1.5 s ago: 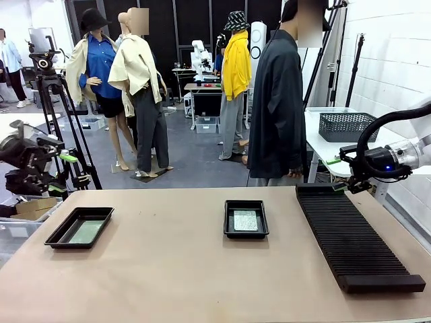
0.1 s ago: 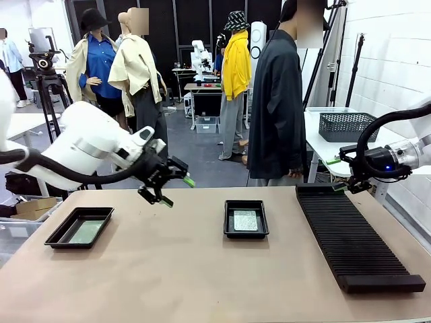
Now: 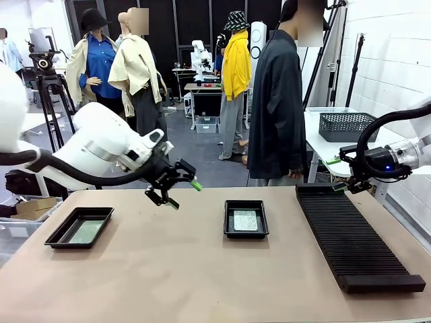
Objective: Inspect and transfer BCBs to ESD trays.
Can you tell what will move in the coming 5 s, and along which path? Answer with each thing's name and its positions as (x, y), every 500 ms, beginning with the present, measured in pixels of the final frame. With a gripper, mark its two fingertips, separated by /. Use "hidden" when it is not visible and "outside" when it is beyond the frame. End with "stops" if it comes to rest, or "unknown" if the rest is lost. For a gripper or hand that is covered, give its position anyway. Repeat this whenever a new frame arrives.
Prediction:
black tray with circuit board: (246, 219) (246, 219) (246, 219) (246, 219) (246, 219) (245, 220) (244, 221) (243, 221) (239, 219) (224, 218) (204, 219)
robot's left gripper: (200, 189)/(180, 206) (221, 201)/(198, 214) (236, 210)/(212, 220) (241, 214)/(217, 221) (242, 215)/(222, 220) (234, 220)/(226, 222) (226, 224)/(226, 224) (227, 224)/(226, 224) (226, 223)/(226, 224) (209, 219)/(208, 219) (191, 222)/(190, 222)

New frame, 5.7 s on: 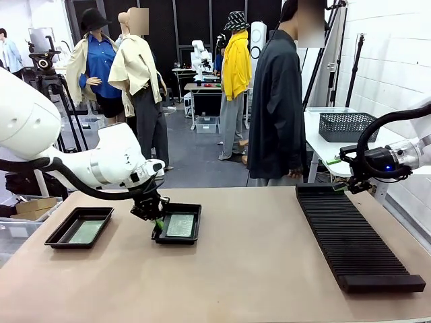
black tray with circuit board: (177, 223) (159, 224) (145, 225) (139, 227) stops
robot's left gripper: (160, 227)/(159, 227) (140, 227)/(139, 227) (127, 228)/(126, 228) (122, 230)/(121, 230) (127, 224)/(115, 226) (131, 212)/(108, 217) (132, 212)/(107, 217) (132, 212)/(107, 217) (132, 212)/(107, 217) (129, 196)/(108, 209) (107, 178)/(95, 199)

